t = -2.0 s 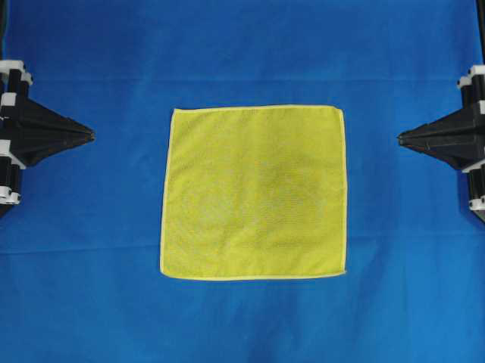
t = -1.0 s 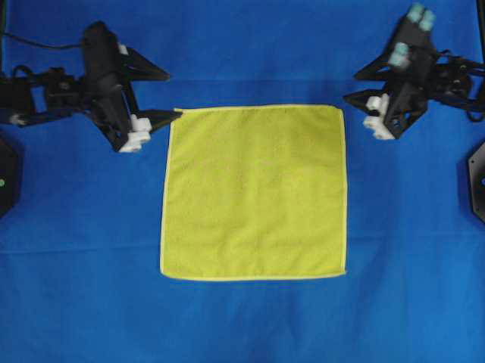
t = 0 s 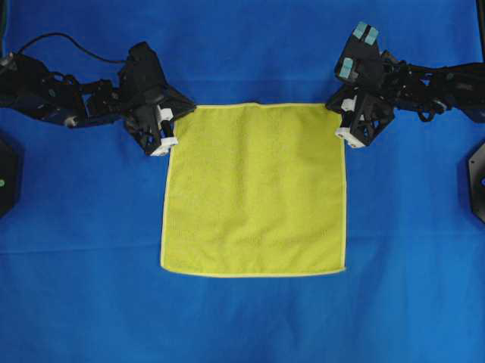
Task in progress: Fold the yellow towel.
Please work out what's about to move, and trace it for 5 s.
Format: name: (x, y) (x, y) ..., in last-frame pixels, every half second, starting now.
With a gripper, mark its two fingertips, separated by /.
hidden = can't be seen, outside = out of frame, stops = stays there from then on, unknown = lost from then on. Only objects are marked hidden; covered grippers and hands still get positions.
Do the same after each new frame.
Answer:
yellow towel: (255, 190) (252, 185) (252, 187) (252, 205) (251, 215) (251, 224) (251, 228) (252, 228) (252, 227) (252, 223) (258, 202)
robot's left gripper: (186, 111)/(188, 116) (183, 96)/(185, 102) (186, 96)/(188, 101) (187, 166)/(187, 172) (184, 244)/(183, 250) (184, 266)/(182, 273) (188, 249)/(177, 292) (188, 177)/(187, 217) (176, 169)/(177, 203) (170, 183)/(170, 190) (181, 174)/(181, 181)
robot's right gripper: (328, 109)/(334, 98) (326, 97)/(332, 85) (329, 98)/(335, 86) (333, 164)/(337, 151) (337, 238)/(338, 224) (333, 257)/(334, 242) (335, 274)/(335, 231) (328, 202)/(338, 164) (329, 198)/(341, 162) (333, 188)/(337, 176) (341, 176)/(346, 163)

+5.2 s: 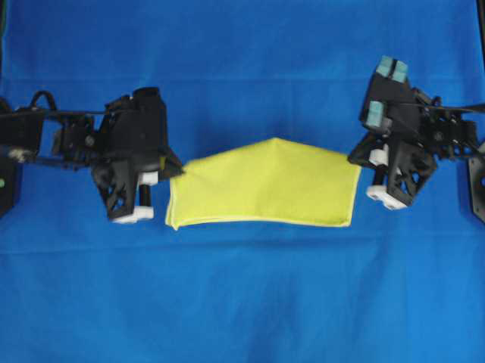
yellow towel: (264, 186) (274, 164) (292, 148) (303, 152) (308, 157) (302, 163) (296, 169) (290, 172) (285, 173) stops
robot's left gripper: (185, 173)/(186, 181) (197, 190)/(196, 198) (260, 234)/(258, 242) (304, 250)/(303, 259) (359, 259)/(357, 267) (332, 256)/(331, 264) (274, 257)/(273, 265) (273, 253)/(270, 270) (266, 235)/(257, 284) (223, 209)/(213, 260) (144, 154)/(136, 205)
robot's right gripper: (345, 165)/(350, 152) (351, 108)/(358, 95) (323, 51)/(331, 38) (295, 37)/(303, 24) (346, 42)/(355, 29) (331, 61)/(339, 48) (273, 71)/(279, 59) (270, 79)/(278, 62) (267, 95)/(283, 54) (314, 129)/(326, 81) (387, 141)/(398, 93)

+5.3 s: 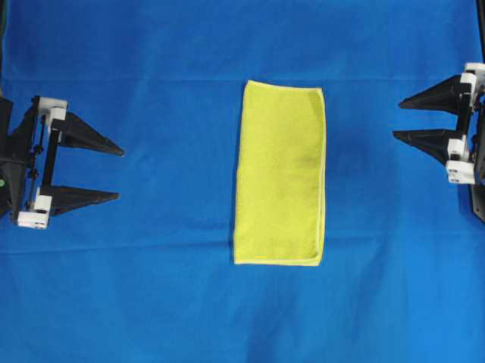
yellow towel: (280, 174) (280, 174) (280, 174) (281, 172) (281, 171) (281, 166) (281, 166) (281, 183) (280, 200) (280, 207) (282, 209)
robot's left gripper: (124, 147)/(115, 199) (164, 128)/(162, 178) (227, 72)/(239, 112) (240, 59)/(256, 93) (247, 91)/(250, 97) (248, 86)/(250, 92) (248, 74)/(250, 80) (245, 114)/(246, 121) (241, 210)/(240, 218) (238, 245)/(237, 252) (243, 233)/(237, 263)
robot's right gripper: (392, 144)/(402, 98) (370, 125)/(385, 81) (322, 111)/(341, 74) (309, 104)/(329, 71) (313, 94)/(320, 82) (314, 95)/(321, 83) (317, 81)/(325, 69) (317, 120)/(323, 106) (318, 193)/(322, 179) (315, 226)/(318, 211) (309, 244)/(316, 206)

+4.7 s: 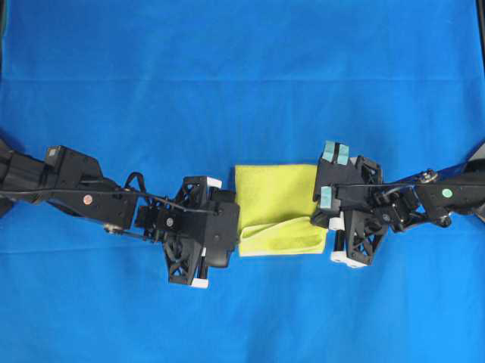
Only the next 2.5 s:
robot's left gripper: (240, 243)/(239, 252) (243, 233)/(237, 262) (227, 222)/(219, 255) (156, 196)/(146, 232) (84, 152)/(78, 187) (77, 143)/(73, 177)
robot's right gripper: (316, 227)/(319, 212) (307, 252)/(312, 210) (323, 248)/(327, 198) (394, 206)/(392, 151) (425, 161)/(430, 112) (419, 155)/(426, 108)

